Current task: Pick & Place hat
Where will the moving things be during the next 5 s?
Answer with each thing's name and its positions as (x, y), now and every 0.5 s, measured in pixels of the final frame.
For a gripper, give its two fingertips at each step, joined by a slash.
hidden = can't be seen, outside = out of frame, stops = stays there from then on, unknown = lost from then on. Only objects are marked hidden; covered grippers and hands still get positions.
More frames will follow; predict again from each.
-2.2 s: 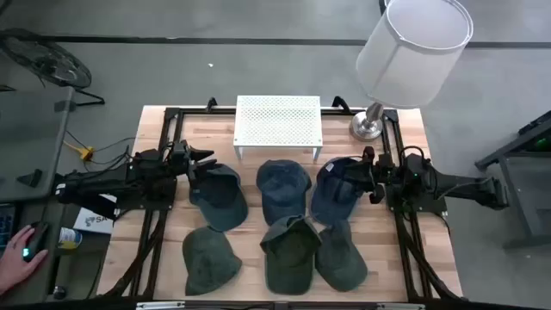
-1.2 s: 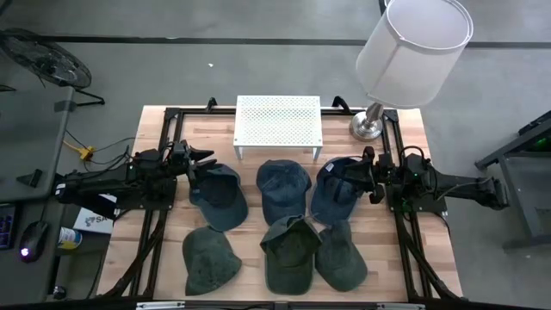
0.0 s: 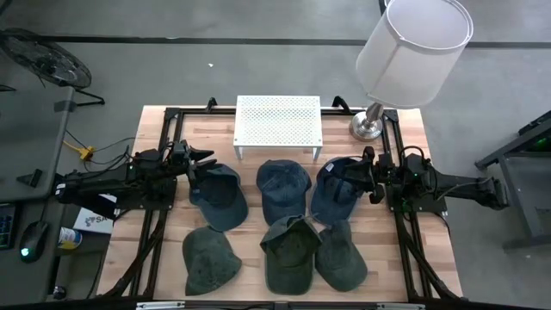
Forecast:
navy blue baseball cap: (338, 190) (338, 190) (338, 190) (338, 190) (338, 190) (338, 190) (338, 190) (338, 190) (338, 190) (343, 182) (350, 171)
robot's right gripper: (345, 177)/(344, 167) (345, 177)/(344, 167) (350, 173)/(348, 164) (364, 169)/(365, 160) (353, 174)/(358, 167) (368, 172)/(379, 170) (364, 182)/(375, 182) (362, 182)/(372, 182) (364, 182)/(369, 182) (365, 177)/(365, 177) (366, 158)/(366, 158)

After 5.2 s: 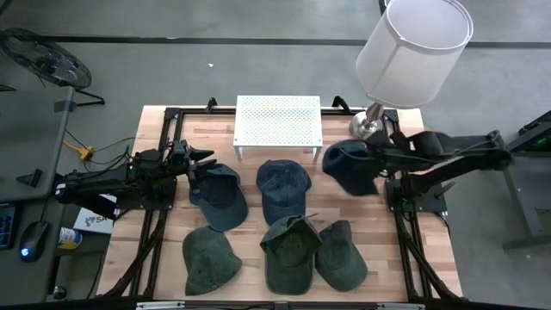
navy blue baseball cap: (352, 166) (350, 170) (347, 173) (344, 177) (344, 177) (343, 176) (337, 179) (316, 182) (302, 183) (297, 179) (297, 174)
robot's left gripper: (214, 153)/(217, 161) (214, 153)/(217, 161) (214, 153)/(217, 161) (214, 153)/(217, 161) (211, 145)/(214, 152) (211, 146)/(215, 153) (213, 150)/(216, 156) (222, 151)/(222, 158) (248, 152)/(246, 161) (269, 161)/(264, 172) (275, 156)/(270, 169)
robot's right gripper: (364, 154)/(364, 154) (361, 157)/(361, 157) (363, 158)/(363, 158) (365, 153)/(365, 153) (365, 152)/(365, 152) (365, 152)/(365, 152) (359, 155)/(359, 155) (331, 155)/(331, 155) (307, 156)/(307, 156) (304, 155)/(304, 155) (304, 144)/(304, 144)

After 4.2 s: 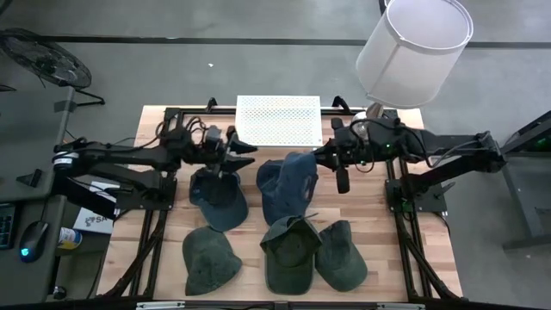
navy blue baseball cap: (297, 183) (297, 177) (297, 172) (297, 167) (297, 165) (298, 163) (294, 162) (294, 162) (293, 162) (293, 161) (299, 155)
robot's left gripper: (260, 152)/(257, 162) (271, 165)/(264, 176) (275, 154)/(270, 168) (276, 152)/(273, 162) (281, 155)/(278, 164) (283, 157)/(281, 167) (284, 158)/(282, 167) (284, 159)/(282, 167) (283, 161)/(283, 163) (283, 160)/(283, 161) (285, 155)/(285, 156)
robot's right gripper: (304, 157)/(304, 157) (304, 149)/(304, 149) (304, 142)/(304, 142) (304, 141)/(304, 141) (304, 134)/(304, 134) (304, 132)/(304, 132) (301, 131)/(301, 131) (301, 130)/(301, 130) (301, 131)/(301, 131) (301, 131)/(301, 131) (318, 123)/(318, 122)

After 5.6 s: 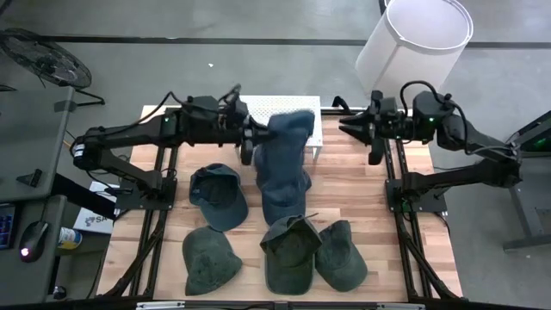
navy blue baseball cap: (284, 143) (279, 100) (293, 103) (305, 105) (307, 105) (307, 107) (308, 112) (310, 123) (314, 142) (299, 137) (290, 132)
robot's left gripper: (277, 127)/(278, 129) (283, 92)/(285, 92) (296, 89)/(297, 89) (299, 88)/(300, 88) (304, 92)/(305, 93) (306, 95)/(306, 95) (305, 97)/(308, 98) (300, 95)/(301, 103) (288, 109)/(289, 119) (277, 109)/(277, 119) (265, 119)/(265, 130)
robot's right gripper: (338, 128)/(338, 123) (323, 134)/(324, 129) (310, 127)/(314, 122) (299, 126)/(308, 115) (299, 116)/(313, 101) (305, 109)/(314, 100) (307, 108)/(307, 107) (314, 114)/(314, 114) (314, 125)/(314, 125) (294, 124)/(294, 124) (281, 117)/(281, 117)

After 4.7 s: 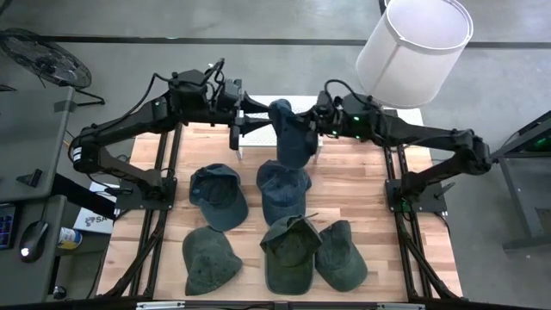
navy blue baseball cap: (292, 133) (289, 132) (288, 136) (288, 139) (288, 145) (287, 147) (287, 152) (286, 151) (285, 151) (285, 151) (286, 144)
robot's left gripper: (272, 111)/(272, 122) (261, 106)/(263, 118) (270, 105)/(270, 118) (269, 109)/(267, 121) (273, 112)/(270, 124) (273, 123)/(270, 134) (273, 127)/(269, 137) (274, 134)/(269, 144) (274, 140)/(274, 141) stops
robot's right gripper: (286, 118)/(286, 118) (282, 116)/(282, 116) (281, 119)/(281, 119) (281, 124)/(281, 124) (280, 131)/(280, 131) stops

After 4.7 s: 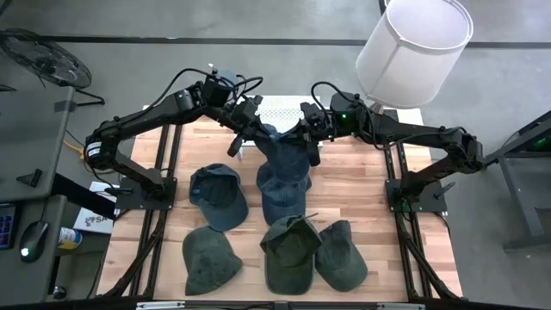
navy blue baseball cap: (285, 151) (287, 140) (288, 129) (290, 120) (292, 119) (295, 117) stops
robot's left gripper: (274, 141)/(274, 141) (275, 138)/(275, 138) (278, 124)/(278, 124) (287, 105)/(287, 105) (301, 96)/(301, 96) (298, 94)/(298, 94) (302, 94)/(302, 94) (303, 89)/(303, 89) (304, 91)/(304, 91) (303, 92)/(304, 94) (301, 88)/(305, 95)
robot's right gripper: (278, 137)/(278, 137) (282, 133)/(282, 128) (312, 122)/(315, 113) (339, 126)/(343, 119) (350, 128)/(354, 120) (370, 131)/(374, 123) (373, 131)/(377, 123) (374, 132)/(377, 124) (374, 133)/(377, 125) stops

